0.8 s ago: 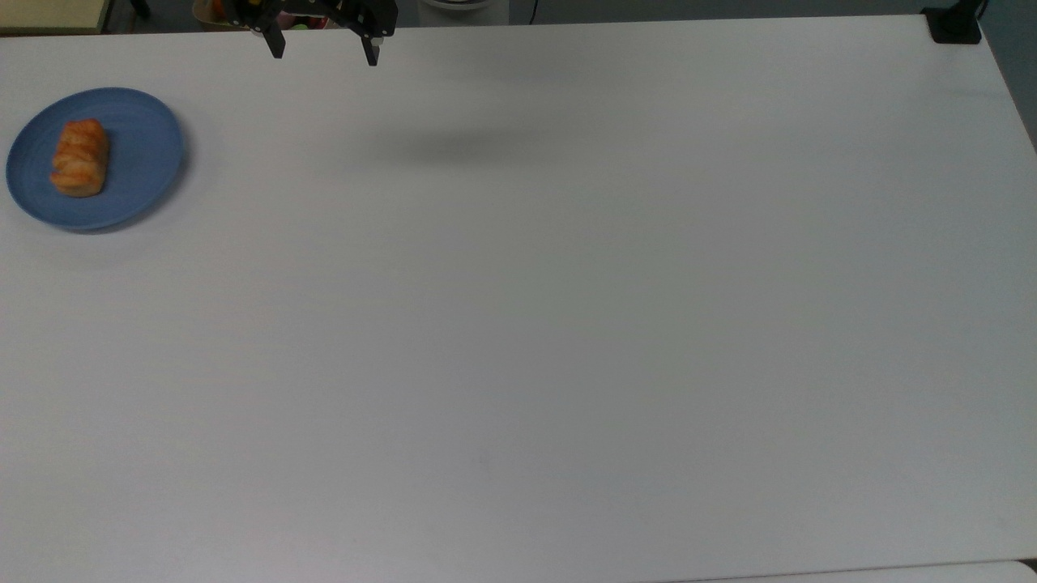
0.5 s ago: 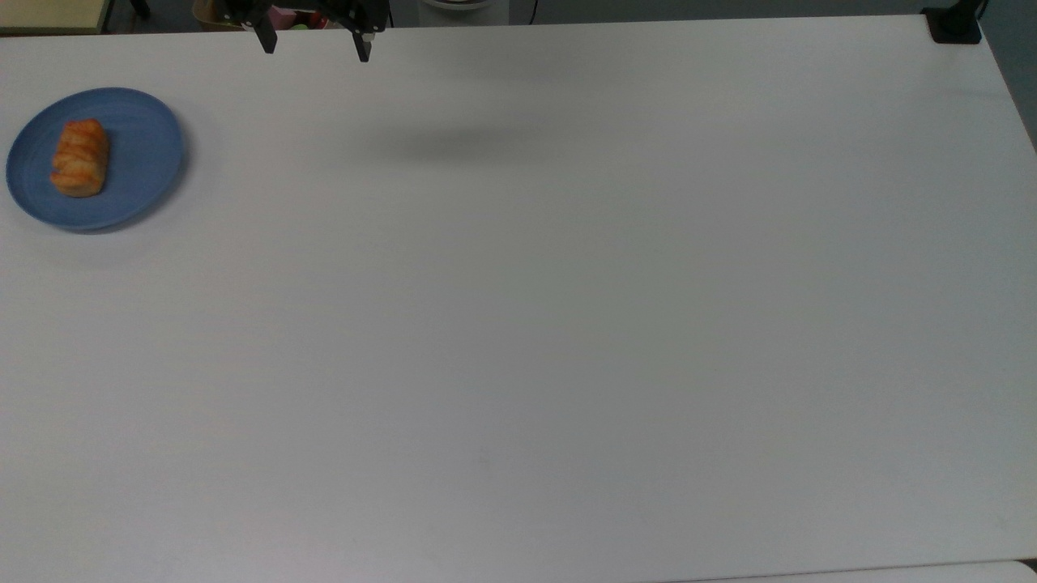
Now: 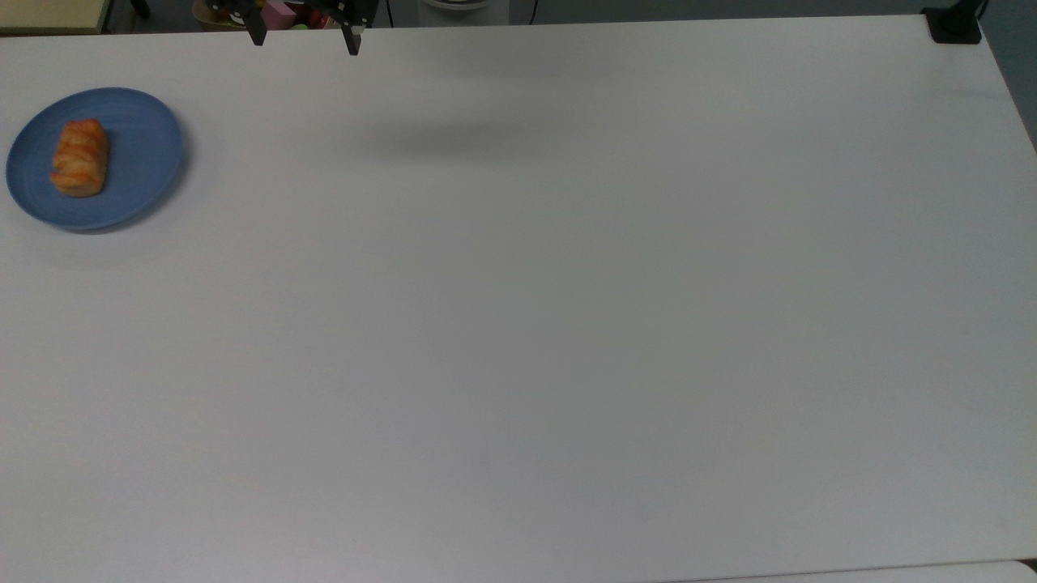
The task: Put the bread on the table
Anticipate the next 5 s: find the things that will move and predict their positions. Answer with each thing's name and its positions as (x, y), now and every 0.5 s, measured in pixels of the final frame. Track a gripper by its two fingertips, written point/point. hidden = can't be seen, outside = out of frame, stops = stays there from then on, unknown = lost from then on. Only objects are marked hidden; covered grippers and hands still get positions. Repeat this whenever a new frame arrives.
golden-brown bread: (79, 157) (79, 157) (79, 157) (79, 157) (79, 157) (78, 157) (74, 157) (64, 146) (72, 121) (143, 94) (306, 88)
black robot gripper: (259, 44)/(353, 53) (205, 39)/(298, 46) (134, 42)/(226, 49) (42, 82)/(130, 93) (22, 122)/(101, 137) (27, 139)/(101, 153) (44, 147)/(92, 157) (48, 138)/(76, 144) (56, 109)/(84, 116) (129, 75)/(158, 82) (290, 68)/(317, 72)

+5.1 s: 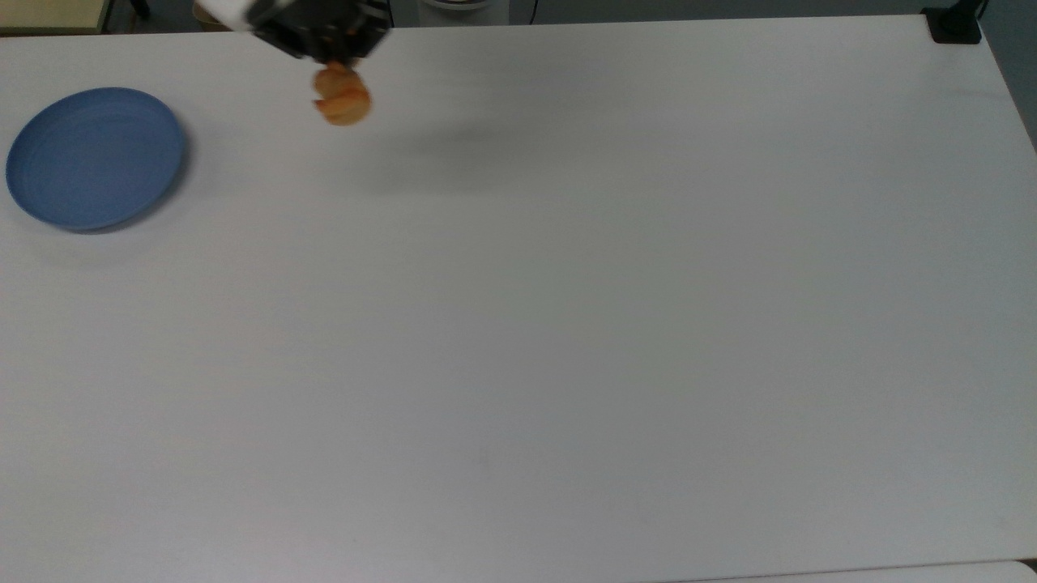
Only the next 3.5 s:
golden-brown bread: (342, 87) (455, 126) (474, 143) (464, 150) stops
black robot gripper: (326, 66)/(352, 70) (440, 114)/(466, 118) (459, 136)/(485, 139) (443, 145)/(501, 149) (439, 146)/(511, 151) (439, 144)/(512, 149) (411, 134)/(489, 145) (351, 79)/(439, 95)

